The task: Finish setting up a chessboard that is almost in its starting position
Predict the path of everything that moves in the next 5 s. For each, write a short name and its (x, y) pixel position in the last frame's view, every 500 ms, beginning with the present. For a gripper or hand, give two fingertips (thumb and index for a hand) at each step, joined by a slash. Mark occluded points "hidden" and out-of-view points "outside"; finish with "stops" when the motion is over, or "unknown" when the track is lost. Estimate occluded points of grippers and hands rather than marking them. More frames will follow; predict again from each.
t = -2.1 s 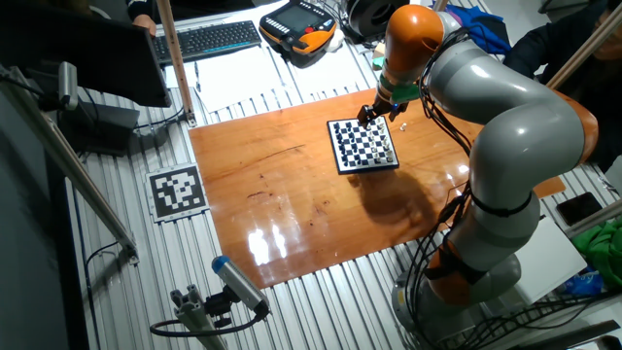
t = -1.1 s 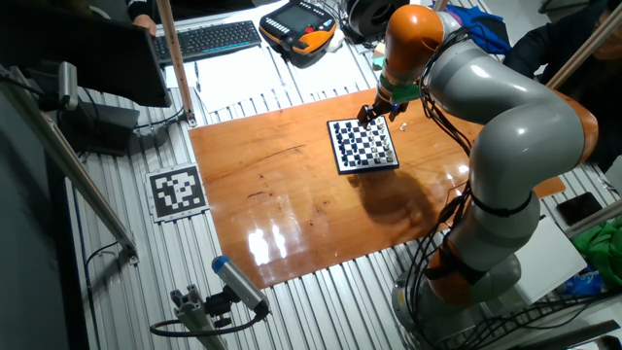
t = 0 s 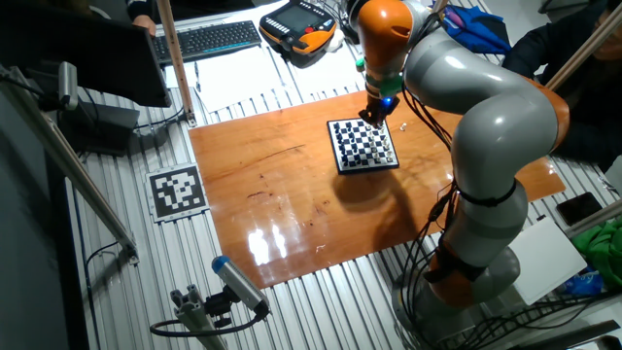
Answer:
gripper: (373, 128)/(378, 125) (376, 126)/(376, 126) (375, 126)/(375, 126) (375, 126)/(375, 126) (377, 125)/(379, 124) (383, 122)/(385, 121) (394, 120)/(396, 119) (404, 122)/(407, 121) (417, 119)/(419, 119) (422, 118)/(425, 117) (415, 121)/(417, 120)

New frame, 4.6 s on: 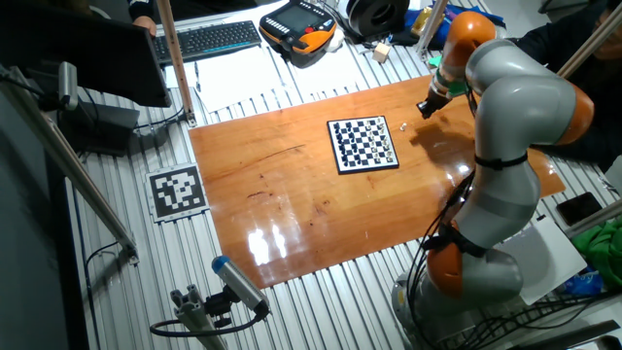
white chess piece: (403, 127) (403, 127) (403, 127) (403, 127) (403, 127) (403, 127) (402, 128) (402, 129) (401, 129) (398, 127) (389, 128)
gripper: (422, 118)/(424, 117) (414, 121)/(416, 121) (406, 121)/(413, 119) (401, 124)/(408, 122) (399, 126)/(406, 124) (401, 126)/(404, 125) (402, 126)/(404, 126) (401, 127)/(404, 127) (402, 127)/(404, 126) (398, 126)/(401, 125) (385, 126)/(387, 126)

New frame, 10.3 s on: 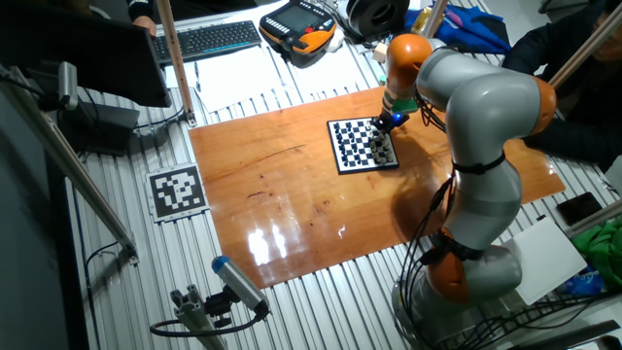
white chess piece: (382, 135) (382, 136) (382, 137) (383, 138) (391, 156) (410, 178) (402, 169) (403, 168) (409, 161) (408, 139) (408, 135)
human hand on the right: outside outside outside outside outside outside outside (424, 156)/(417, 166) (412, 158)/(409, 163) (411, 138)/(407, 142) (431, 136)/(427, 140)
gripper: (383, 134)/(385, 133) (382, 134)/(385, 134) (380, 136)/(386, 135) (381, 133)/(388, 132) (386, 128)/(393, 127) (391, 127)/(399, 126) (397, 126)/(403, 124) stops

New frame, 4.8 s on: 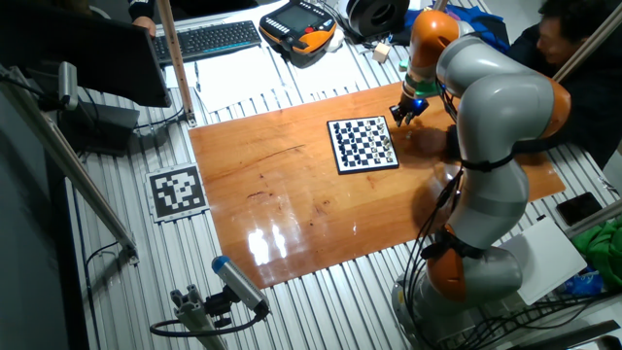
white chess piece: (408, 135) (408, 135) (408, 135) (408, 135) (408, 135) (408, 135) (408, 134) (403, 131) (394, 128) (388, 129) (384, 130)
human hand on the right: (414, 134)/(410, 139) (457, 138)/(451, 142) (499, 141)/(492, 145) (515, 143)/(507, 147) (473, 129)/(460, 137) (446, 120)/(430, 131) stops
gripper: (397, 126)/(404, 124) (396, 126)/(404, 124) (404, 129)/(412, 127) (403, 130)/(410, 128) (403, 131)/(410, 129) (405, 133)/(411, 131) (406, 132)/(409, 132) (401, 127)/(403, 127) (391, 125)/(393, 124) (388, 126)/(390, 125) (385, 128)/(387, 128)

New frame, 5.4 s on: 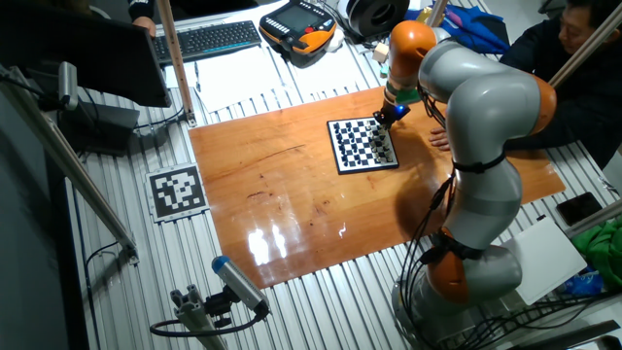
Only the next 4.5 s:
human hand on the left: (154, 34)/(146, 37) (154, 34)/(146, 37) (154, 34)/(146, 37) (154, 34)/(146, 37) (154, 34)/(146, 37) (154, 34)/(146, 37) (154, 34)/(146, 37) (154, 34)/(146, 37) (162, 30)/(154, 35) (204, 13)/(193, 25)

